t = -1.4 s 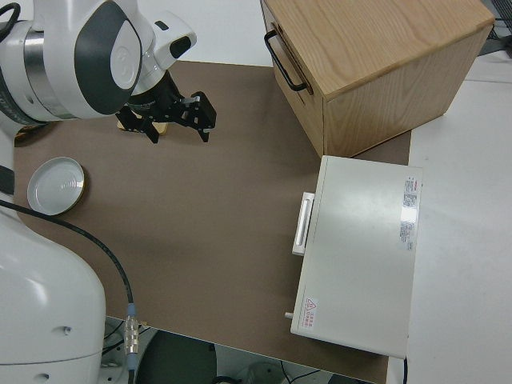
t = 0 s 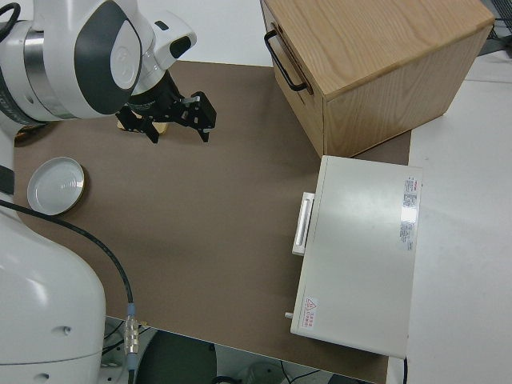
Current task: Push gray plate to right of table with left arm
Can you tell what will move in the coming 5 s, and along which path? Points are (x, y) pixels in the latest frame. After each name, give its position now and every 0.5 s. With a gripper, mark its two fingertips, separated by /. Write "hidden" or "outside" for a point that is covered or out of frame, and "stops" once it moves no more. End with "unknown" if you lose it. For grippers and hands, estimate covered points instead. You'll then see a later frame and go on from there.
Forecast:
gray plate: (56, 186) (56, 186) (56, 186) (56, 186) (56, 186) (58, 184) (66, 184) (75, 184) (86, 187) (107, 200) (128, 214)
left gripper: outside outside outside (23, 171)/(9, 183) (39, 181)/(24, 189) (38, 184)/(33, 186) (44, 186)/(41, 187) (52, 188)/(50, 189) (63, 191)/(60, 192) (84, 205)/(81, 207) (105, 219)/(102, 222)

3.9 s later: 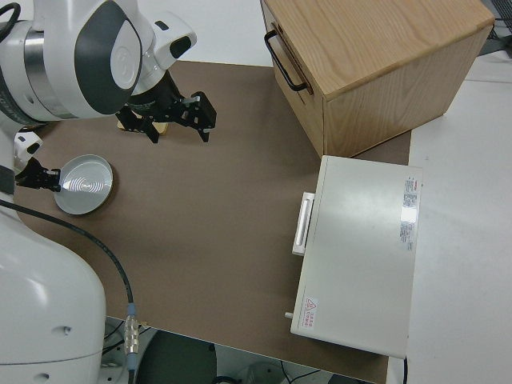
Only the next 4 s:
gray plate: (83, 185) (104, 199) (125, 212) (142, 224) (143, 225) stops
left gripper: (60, 190)/(58, 190) (81, 204)/(78, 205) (102, 218)/(99, 220) (120, 228)/(116, 232) (121, 226)/(114, 234) (123, 224)/(113, 235) outside outside outside

